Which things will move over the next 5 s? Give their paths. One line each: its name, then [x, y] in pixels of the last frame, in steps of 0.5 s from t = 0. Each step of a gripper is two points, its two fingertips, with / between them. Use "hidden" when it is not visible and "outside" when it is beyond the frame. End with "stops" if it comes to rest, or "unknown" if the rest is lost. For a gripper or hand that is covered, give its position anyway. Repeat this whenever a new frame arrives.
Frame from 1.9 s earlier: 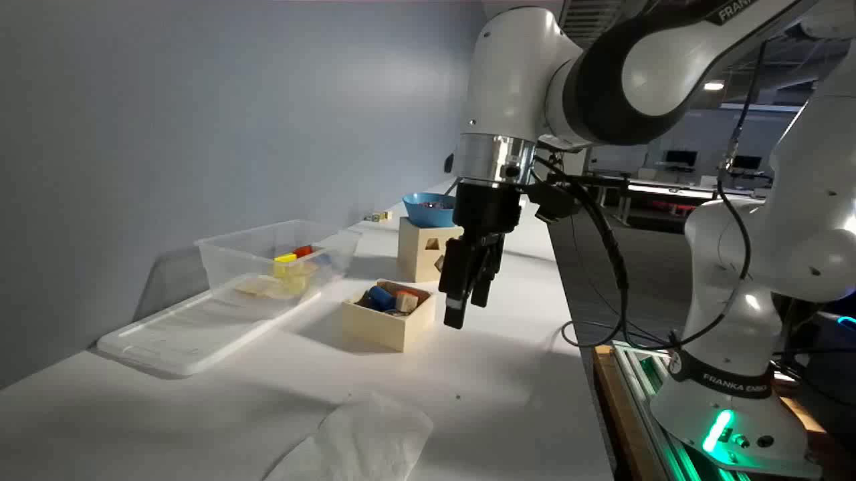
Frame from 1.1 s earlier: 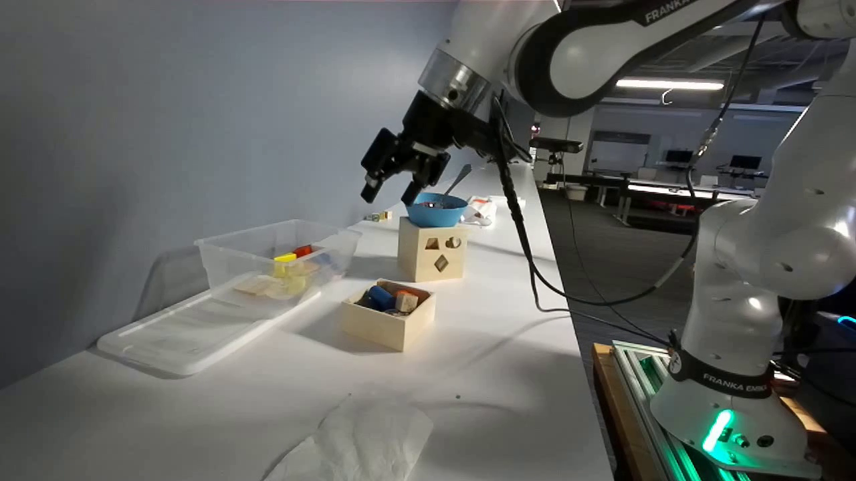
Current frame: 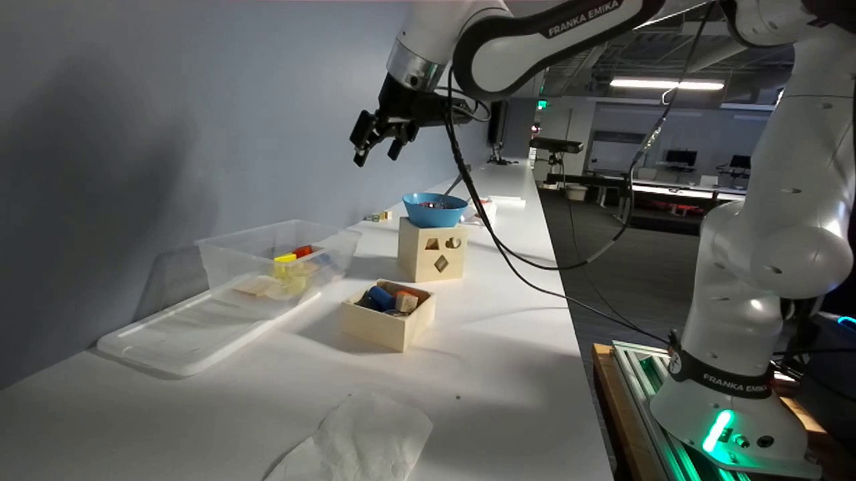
clear plastic bin: [278, 267] [278, 267] [278, 267] [278, 267] [278, 267] [278, 267] [284, 269] [298, 273] [310, 278] stops
yellow arch block: [290, 271] [290, 271] [290, 271] [290, 271] [290, 271] [290, 271] [293, 273] [299, 278] [308, 283] stops
gripper: [390, 157]/[358, 163] [355, 191]/[322, 201] [346, 200]/[314, 211] [340, 222]/[321, 236] [325, 219]/[304, 233] [311, 221]/[291, 235] [313, 253]/[294, 268] [351, 263]/[336, 279] [364, 265]/[355, 281] [343, 233]/[330, 244] [332, 219]/[317, 232]

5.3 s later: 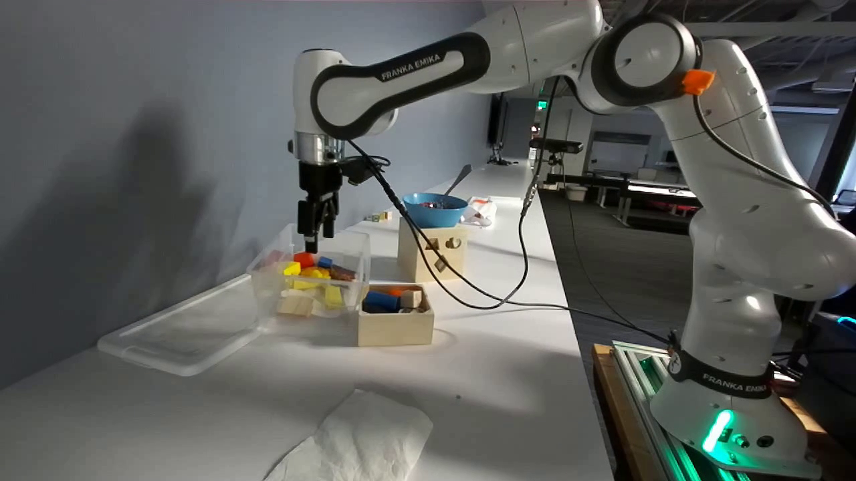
clear plastic bin: [310, 278] [307, 283] [301, 292] [292, 304] stops
yellow arch block: [308, 283] [308, 286] [306, 294] [303, 304] [303, 306] [304, 306] [305, 308] stops
yellow rectangular block: [292, 270] [290, 274] [288, 280] [287, 288] stops
orange block: [314, 273] [315, 277] [314, 284] [312, 292] stops
gripper: [329, 236]/[313, 251] [323, 268]/[311, 288] [290, 297]/[281, 324] [277, 274]/[264, 301] [301, 279]/[288, 302] [292, 295]/[280, 316] [282, 305]/[277, 314] [290, 288]/[288, 290] [302, 288]/[299, 305] [298, 288]/[303, 315] [300, 292]/[305, 316]

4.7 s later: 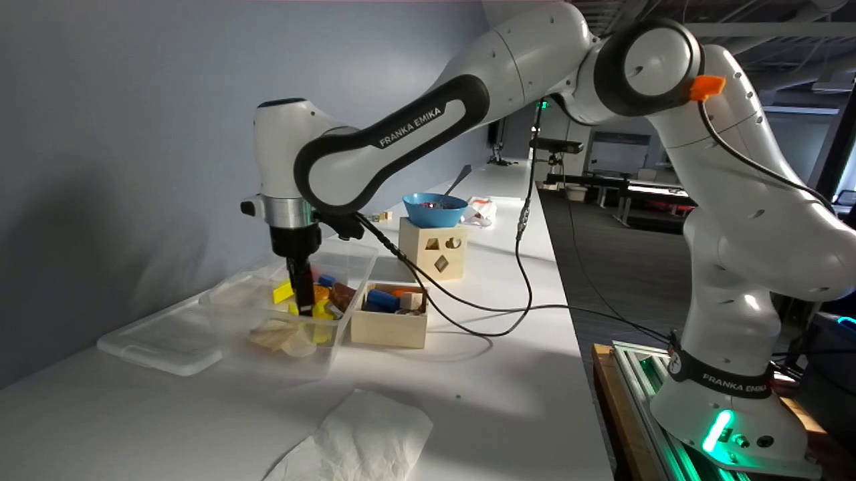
yellow arch block: [310, 310] [310, 310] [305, 294] [299, 276] [346, 251] [401, 262] [414, 269] [407, 273] [410, 283] stops
gripper: [299, 290]/[305, 316] [300, 297]/[303, 317] [291, 309]/[292, 319] [285, 276]/[286, 286] [331, 240]/[335, 248] [395, 262]/[401, 269] [401, 261]/[401, 268] [395, 264]/[393, 272] [397, 266]/[394, 284] [367, 221]/[363, 242] [318, 215]/[311, 237]

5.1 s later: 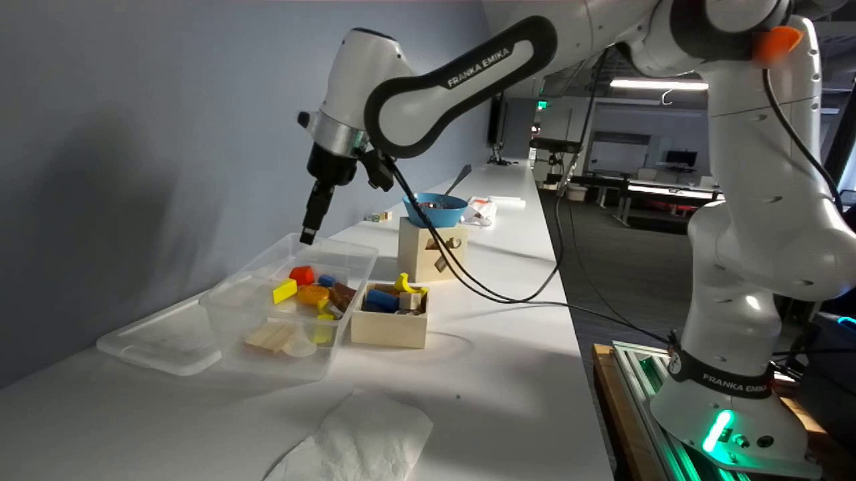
yellow rectangular block: [284, 291] [283, 291] [281, 291] [275, 290] [268, 295] stops
red block: [302, 275] [302, 275] [298, 275] [289, 277] stops
orange block: [312, 294] [311, 294] [309, 294] [302, 294] [298, 296] stops
gripper: [314, 219]/[306, 241] [288, 249]/[278, 274] [286, 254]/[276, 279] [278, 276]/[266, 302] [268, 284]/[258, 306] [270, 280]/[264, 296] [308, 253]/[308, 256] [305, 264]/[307, 280] [289, 267]/[291, 292] [285, 273]/[288, 298] [281, 290]/[283, 303]

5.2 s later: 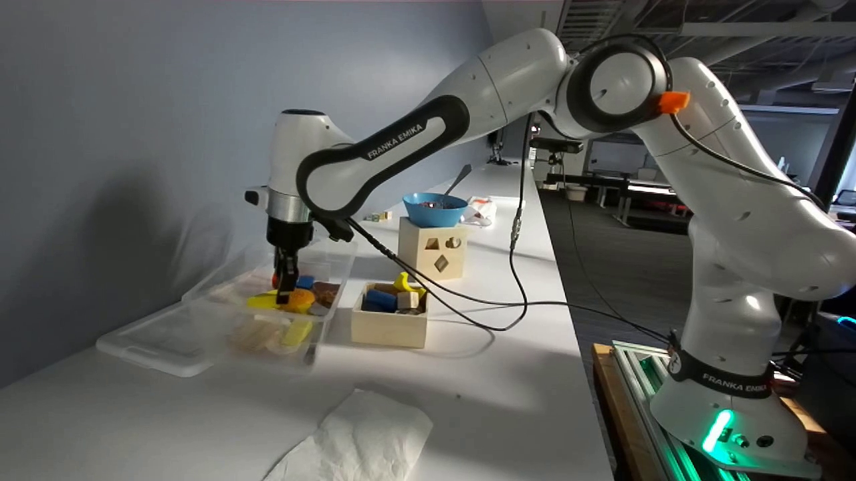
yellow rectangular block: [263, 301] [273, 301] [316, 279] [369, 269] [405, 268] [412, 279] [405, 284] [395, 295] [395, 305] stops
gripper: [281, 292]/[283, 301] [288, 294]/[290, 302] [330, 274]/[334, 280] [374, 244]/[381, 251] [416, 264]/[423, 270] [423, 275]/[430, 280] [419, 284]/[423, 289] [411, 291]/[412, 298] [401, 263]/[398, 276] [380, 213]/[375, 226] [338, 226]/[330, 248]

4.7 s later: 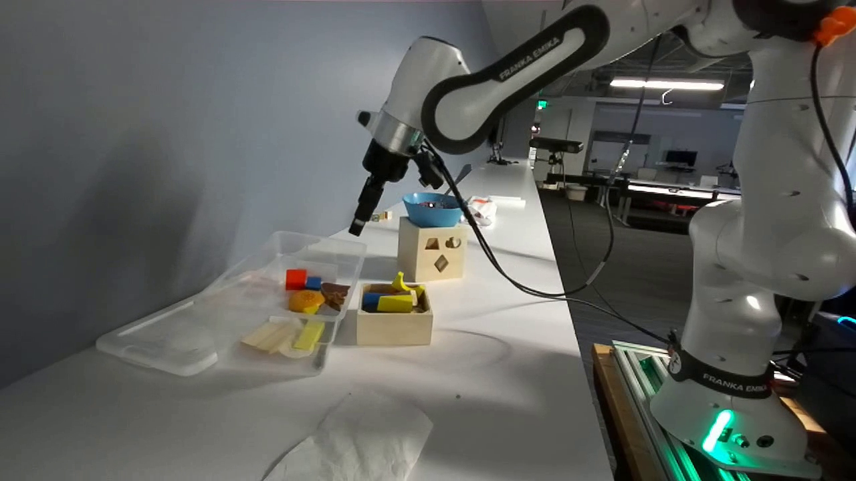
red block: [296, 279] [296, 279] [296, 279] [296, 279] [295, 280] [291, 284] [288, 286] [288, 286] [284, 290] [282, 295] [277, 294]
gripper: [360, 215]/[353, 233] [333, 232]/[325, 255] [322, 240]/[314, 264] [294, 263]/[285, 291] [286, 277]/[277, 299] [276, 281]/[273, 287] [289, 257]/[288, 260] [298, 257]/[286, 272] [282, 283]/[260, 302] [289, 281]/[268, 298] [288, 294]/[279, 306]

